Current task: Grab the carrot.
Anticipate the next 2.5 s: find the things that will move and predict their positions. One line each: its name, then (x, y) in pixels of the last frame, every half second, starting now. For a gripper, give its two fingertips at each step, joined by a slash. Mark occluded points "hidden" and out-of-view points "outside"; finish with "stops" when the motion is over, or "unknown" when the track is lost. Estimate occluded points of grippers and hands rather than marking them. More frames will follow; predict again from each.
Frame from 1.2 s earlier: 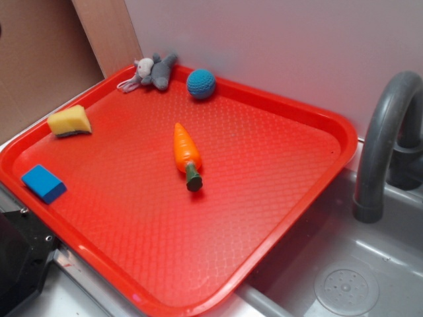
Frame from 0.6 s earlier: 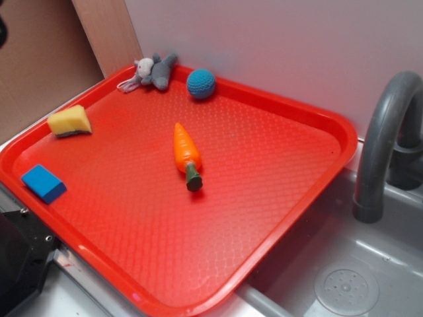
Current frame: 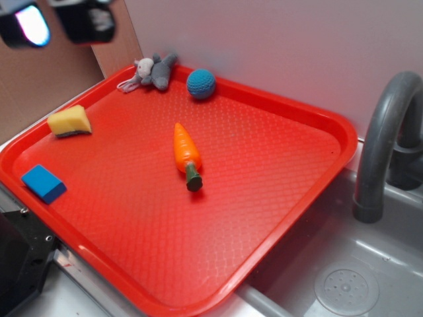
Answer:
orange toy carrot: (188, 156) (188, 156) (188, 156) (194, 148) (191, 146) (168, 119)
robot's right gripper: (46, 51)/(98, 47) (97, 110)/(155, 94) (158, 146)/(213, 136) (175, 165)/(227, 159) (177, 162)/(215, 158) (160, 149)/(199, 153)

